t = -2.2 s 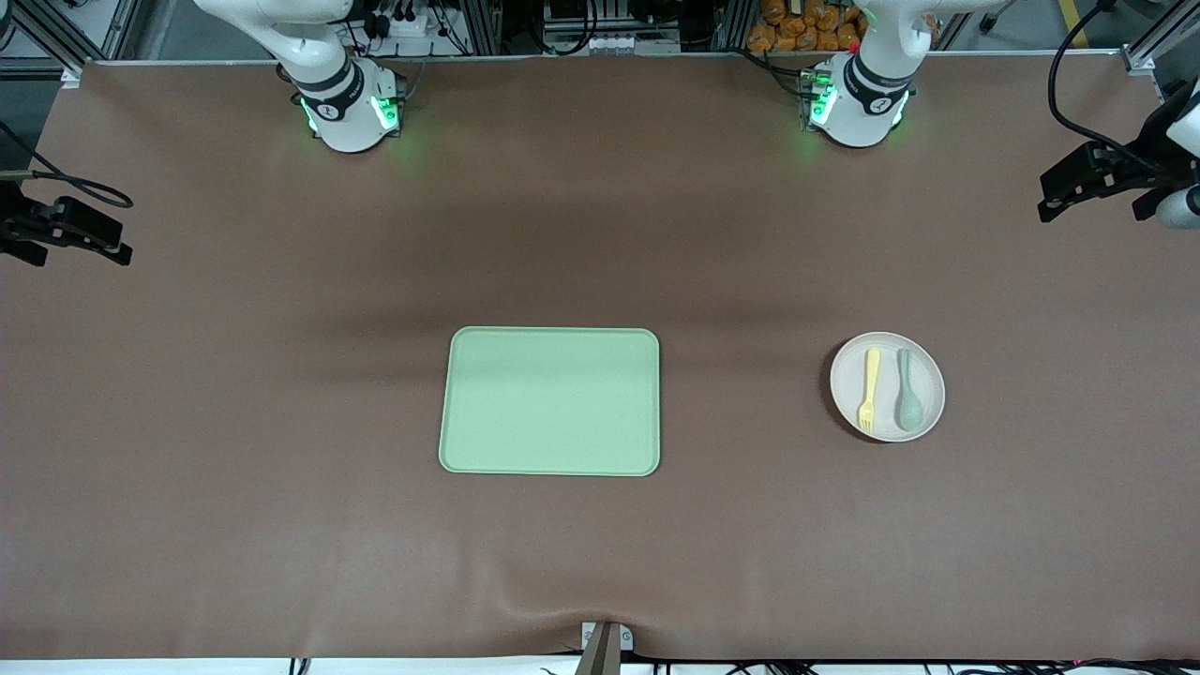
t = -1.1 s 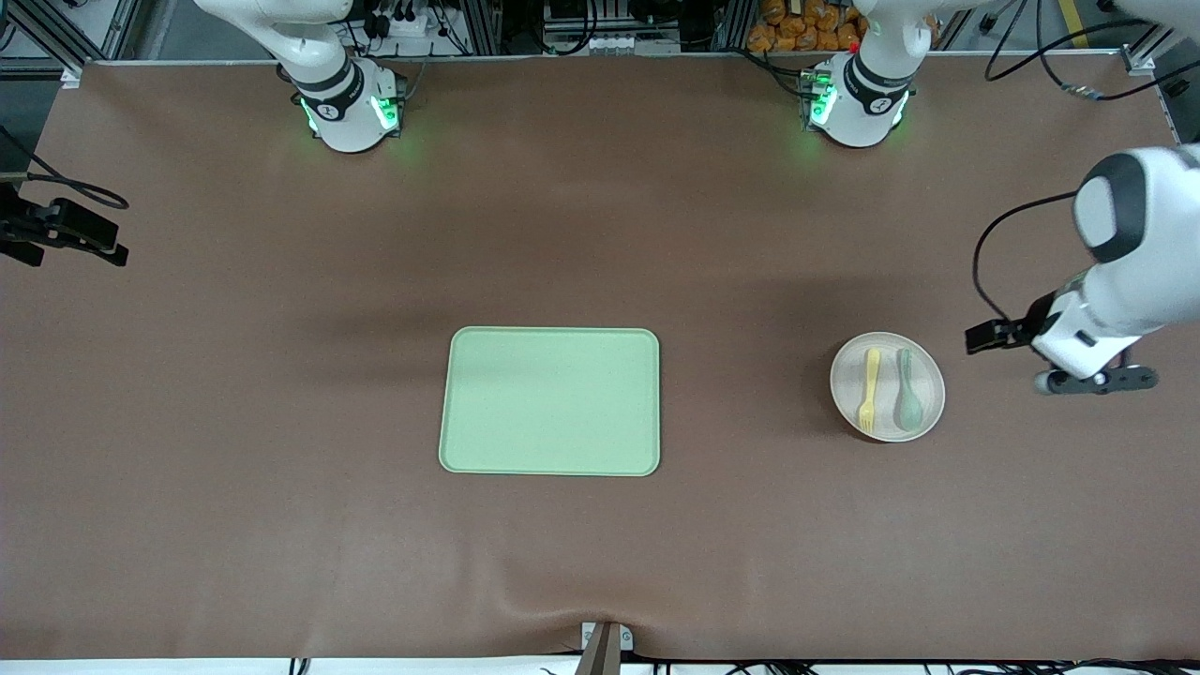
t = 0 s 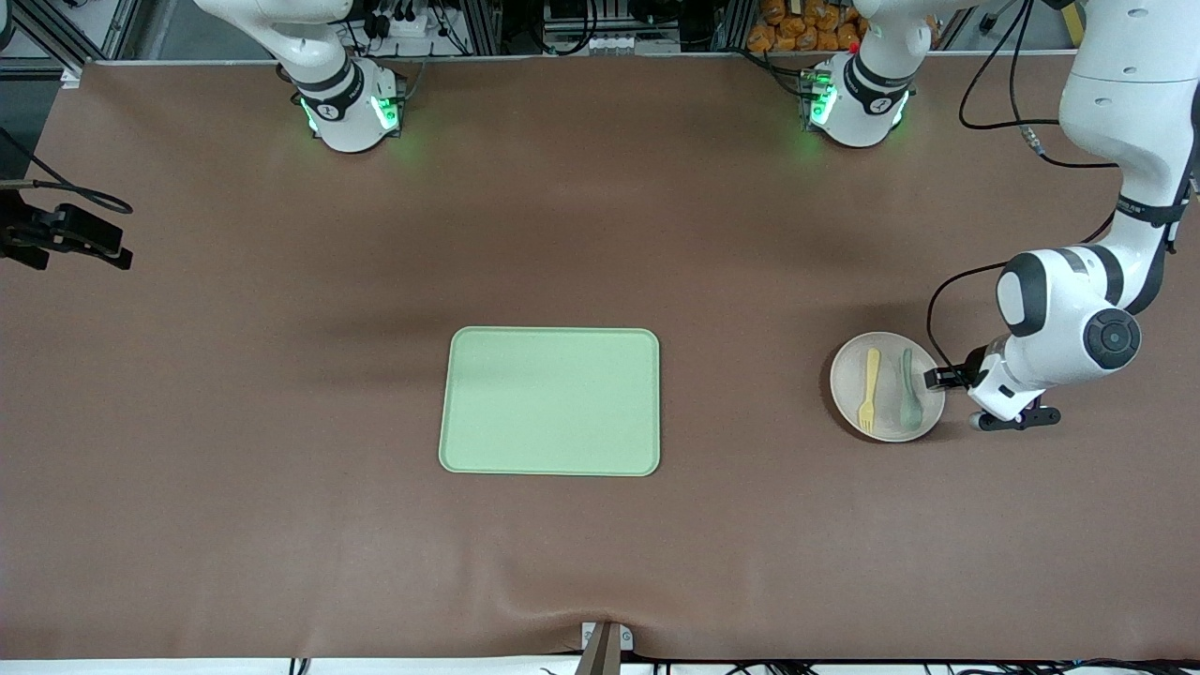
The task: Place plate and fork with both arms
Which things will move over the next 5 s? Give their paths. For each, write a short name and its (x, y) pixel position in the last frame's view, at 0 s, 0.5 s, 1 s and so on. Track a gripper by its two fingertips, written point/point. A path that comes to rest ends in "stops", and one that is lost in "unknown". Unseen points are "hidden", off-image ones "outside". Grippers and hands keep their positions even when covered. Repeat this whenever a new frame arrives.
round beige plate: (887, 386) (876, 395) (857, 410) (807, 424) (727, 416) (639, 391) (599, 391) (590, 396) stops
yellow fork: (870, 388) (861, 399) (841, 415) (790, 430) (711, 421) (625, 397) (587, 396) (578, 402) stops
grey-green spoon: (907, 390) (899, 398) (882, 411) (834, 424) (755, 416) (667, 390) (626, 388) (615, 392) stops
robot's left gripper: (928, 382)/(960, 378) (933, 383)/(936, 383) (907, 402)/(909, 401) (871, 416)/(873, 416) (781, 403)/(783, 403) (691, 371)/(693, 371) (647, 374)/(649, 373) (636, 379)/(638, 378) (626, 386)/(645, 381) (644, 393)/(691, 381) (767, 370)/(824, 356)
robot's right gripper: (49, 262)/(126, 262) (49, 263)/(127, 262) (50, 264)/(127, 264) (48, 267)/(124, 267) (63, 288)/(136, 289) (75, 300)/(146, 300) (114, 322)/(183, 319) (173, 357)/(237, 352) (237, 379)/(299, 375) (365, 399)/(422, 397) (476, 419)/(527, 418)

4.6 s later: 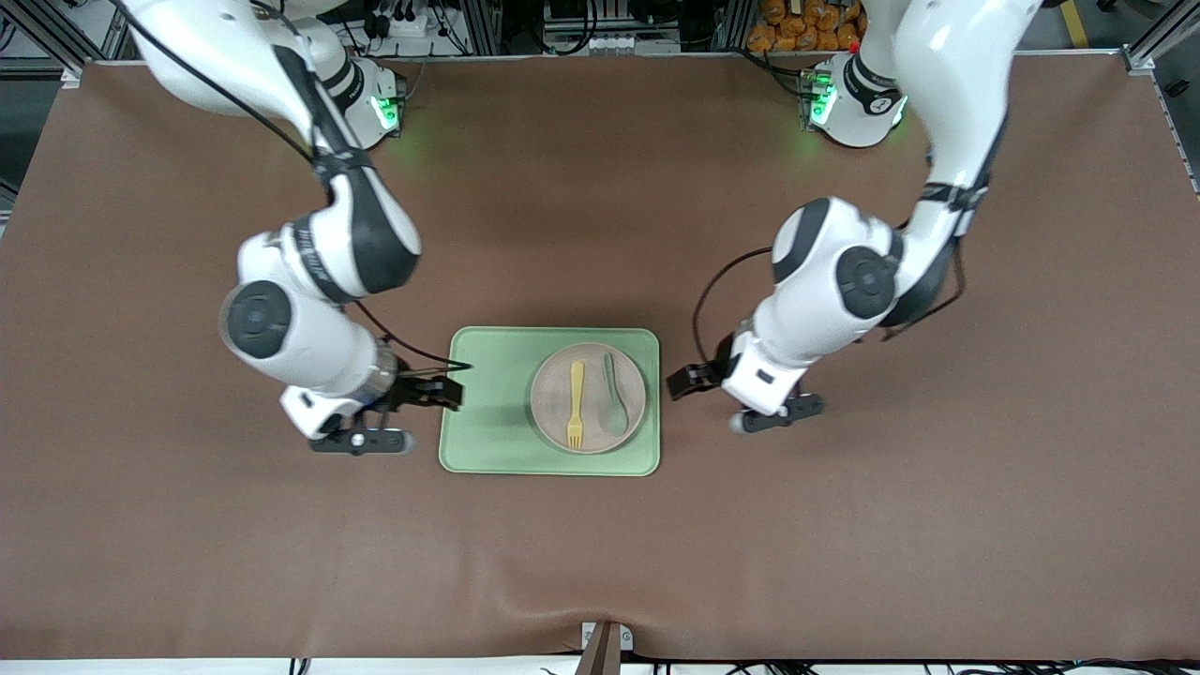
yellow fork: (576, 403) (576, 403) (576, 403) (576, 403) (576, 403) (576, 403) (576, 403) (579, 405) (572, 402) (559, 402) (520, 413)
robot's left gripper: (673, 394)/(722, 381) (807, 351)/(867, 339) (937, 274)/(1007, 271) (989, 223)/(1064, 221) (997, 215)/(1072, 213) (1000, 215)/(1077, 212) (1002, 216)/(1080, 213) (1009, 228)/(1087, 224) (1016, 231)/(1094, 227) (1026, 231)/(1104, 226) (1015, 226)/(1092, 222)
robot's right gripper: (399, 406)/(455, 405) (492, 424)/(540, 422) (544, 425)/(573, 421) (550, 422)/(576, 418) (558, 414)/(582, 412) (562, 412)/(586, 410) (569, 407)/(590, 405) (575, 409)/(582, 408) (570, 407)/(577, 407) (560, 410)/(567, 410) (514, 421)/(522, 422)

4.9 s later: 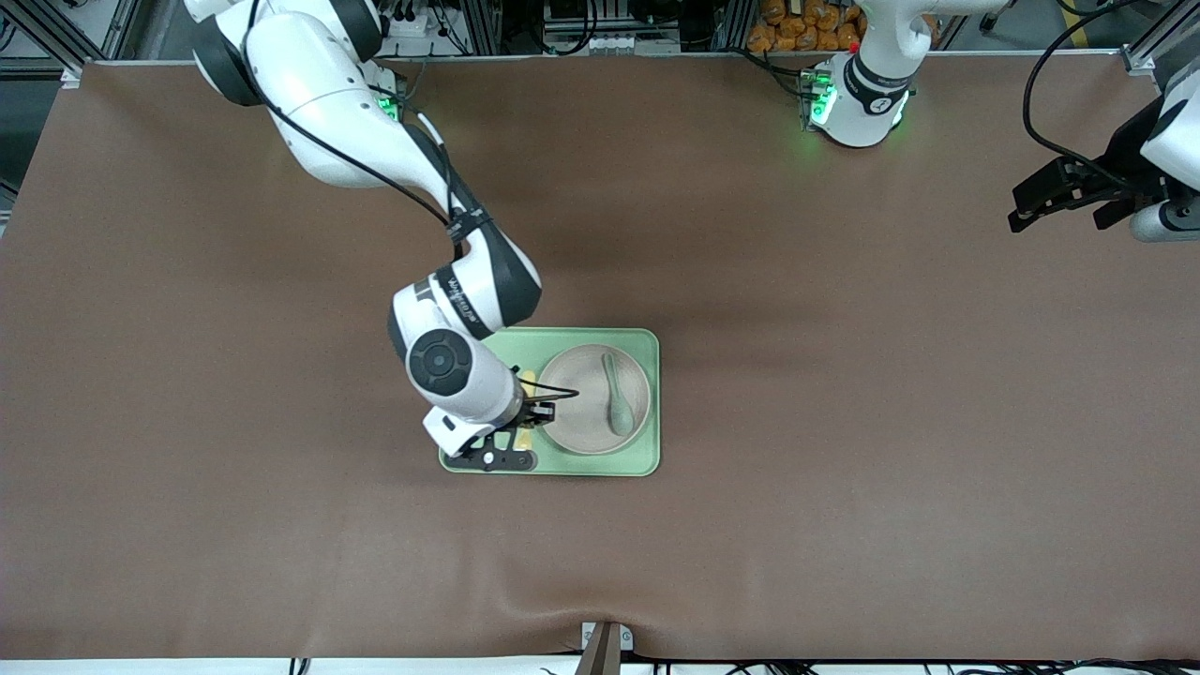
yellow fork: (525, 412) (489, 416) (468, 415) (489, 403) stops
robot's right gripper: (523, 422)/(530, 422) (472, 421)/(480, 421) (465, 420)/(472, 420) (486, 407)/(493, 406) (470, 411)/(495, 409) (433, 413)/(486, 410) (316, 412)/(373, 417) (193, 364)/(258, 373) (86, 259)/(158, 269) (73, 207)/(146, 218) (55, 227)/(128, 241)

